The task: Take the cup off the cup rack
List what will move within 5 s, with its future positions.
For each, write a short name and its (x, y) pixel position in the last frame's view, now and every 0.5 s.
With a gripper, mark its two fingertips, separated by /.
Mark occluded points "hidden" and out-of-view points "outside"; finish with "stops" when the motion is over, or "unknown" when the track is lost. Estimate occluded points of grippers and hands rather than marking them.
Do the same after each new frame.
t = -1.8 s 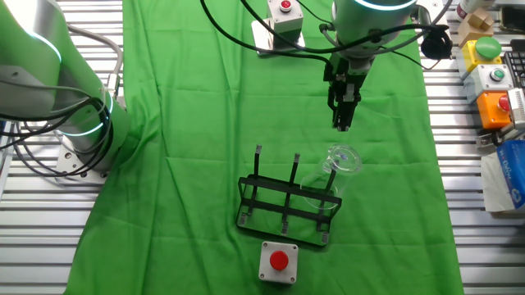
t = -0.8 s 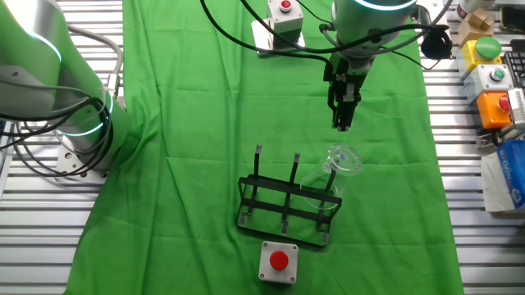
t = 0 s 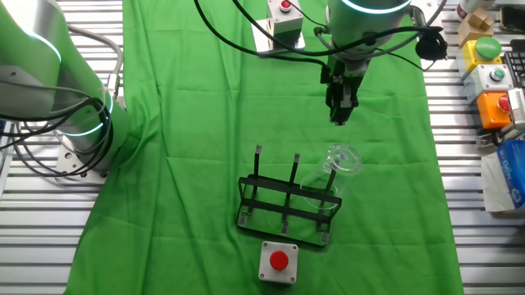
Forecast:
gripper: (333, 91)/(336, 120) (334, 100)/(336, 113) (335, 107)/(335, 107) stops

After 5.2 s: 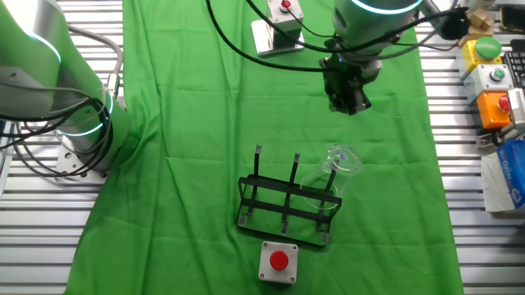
clear plastic mug: (331, 176) (331, 176) (331, 176) (331, 176) (331, 176) (331, 176) (331, 176) (331, 176) (329, 177) (334, 172) (347, 155)
gripper: (337, 109)/(337, 109) (369, 131)/(369, 131) (379, 143)/(379, 144) (351, 140)/(371, 156) (330, 138)/(368, 161) (324, 149)/(369, 170) (322, 152)/(365, 175) (325, 149)/(361, 176) (329, 151)/(356, 174) (334, 145)/(362, 169) (352, 124)/(381, 151)

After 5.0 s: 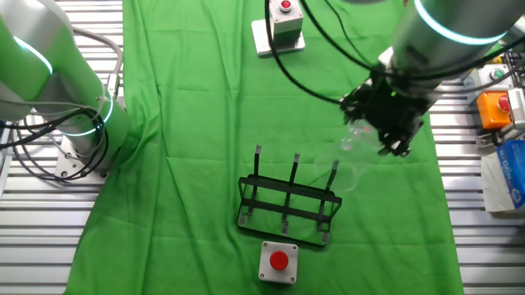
clear plastic mug: (347, 155) (358, 131) (361, 111) (359, 116) (354, 118) (348, 121) (343, 123) (337, 127) (333, 129) stops
gripper: (352, 124)/(381, 151) (366, 98)/(392, 128) (371, 79)/(393, 108) (366, 88)/(389, 114) (362, 94)/(383, 118) (357, 92)/(375, 117) (349, 98)/(368, 120) (341, 102)/(359, 124) (340, 102)/(358, 123) (338, 104)/(357, 123) (336, 107)/(356, 123)

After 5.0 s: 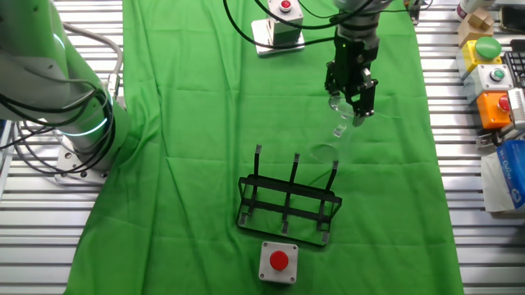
clear plastic mug: (332, 130) (332, 130) (333, 130) (333, 130) (334, 130) (336, 130) (338, 130) (335, 129) (334, 129) (347, 131) (361, 133)
gripper: (336, 107)/(356, 123) (336, 107)/(356, 121) (336, 107)/(357, 121) (336, 107)/(357, 121) (336, 107)/(356, 119) (335, 106)/(358, 118) (335, 103)/(358, 120) (334, 101)/(356, 121) (332, 102)/(354, 120) (328, 99)/(355, 121) (329, 97)/(356, 121)

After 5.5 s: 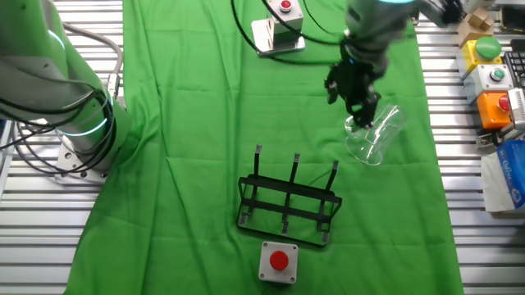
gripper: (335, 104)/(357, 130) (343, 108)/(364, 138) (351, 111)/(364, 136) (369, 114)/(380, 142) (375, 113)/(386, 141) (373, 114)/(387, 140) (373, 115)/(389, 139) (372, 114)/(388, 139) (371, 118)/(386, 143) (375, 128)/(388, 153) (373, 131)/(385, 156)

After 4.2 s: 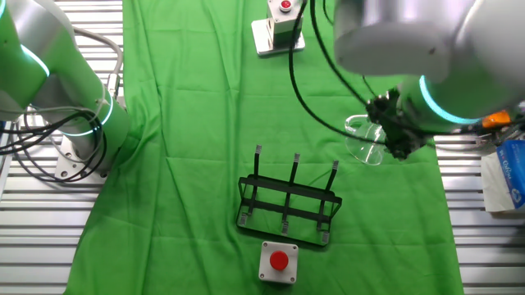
clear plastic mug: (374, 134) (374, 134) (374, 134) (374, 134) (374, 134) (369, 126) (359, 113) stops
gripper: (374, 124)/(388, 149) (376, 129)/(389, 154) (372, 133)/(383, 157) (376, 127)/(388, 151) (384, 112)/(397, 134) (384, 99)/(397, 120) (368, 85)/(380, 106) (377, 86)/(389, 107) (388, 93)/(406, 116) (393, 105)/(412, 123) (390, 101)/(413, 123)

